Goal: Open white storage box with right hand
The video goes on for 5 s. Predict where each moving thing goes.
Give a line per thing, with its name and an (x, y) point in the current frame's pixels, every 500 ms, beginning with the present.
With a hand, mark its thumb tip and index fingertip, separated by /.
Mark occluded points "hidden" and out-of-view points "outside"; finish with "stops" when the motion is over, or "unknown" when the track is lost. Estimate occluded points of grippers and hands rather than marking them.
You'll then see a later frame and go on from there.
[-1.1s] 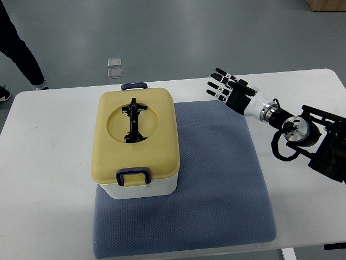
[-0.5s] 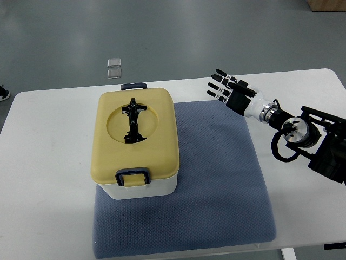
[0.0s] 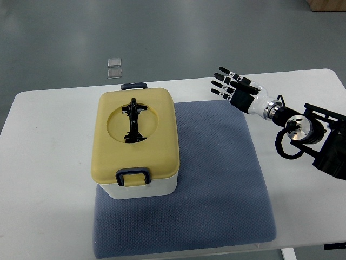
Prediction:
yellow box lid: (136, 134) (136, 134) (136, 134) (136, 134) (136, 134) (136, 134) (135, 132) (148, 123) (216, 97) (256, 95) (240, 124)
five-fingered robot hand: (231, 83)/(220, 68) (206, 88)/(179, 62) (180, 93)/(138, 56) (164, 107)/(112, 82) (155, 122)/(101, 120) (152, 121)/(109, 119) (143, 113)/(113, 113) (146, 99)/(130, 102) (215, 74)/(199, 77) (260, 74)/(244, 75) (250, 104)/(232, 102)

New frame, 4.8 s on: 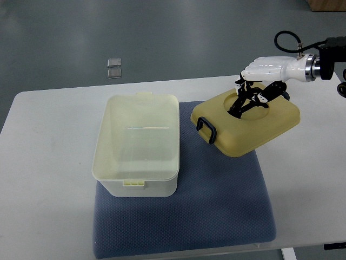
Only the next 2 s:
yellow box lid: (245, 118) (232, 133) (232, 136) (231, 140) (230, 143)
five-fingered robot hand: (257, 99)/(242, 97) (239, 111)/(217, 110) (238, 94)/(217, 85) (237, 78)/(218, 60) (236, 64)/(218, 41)

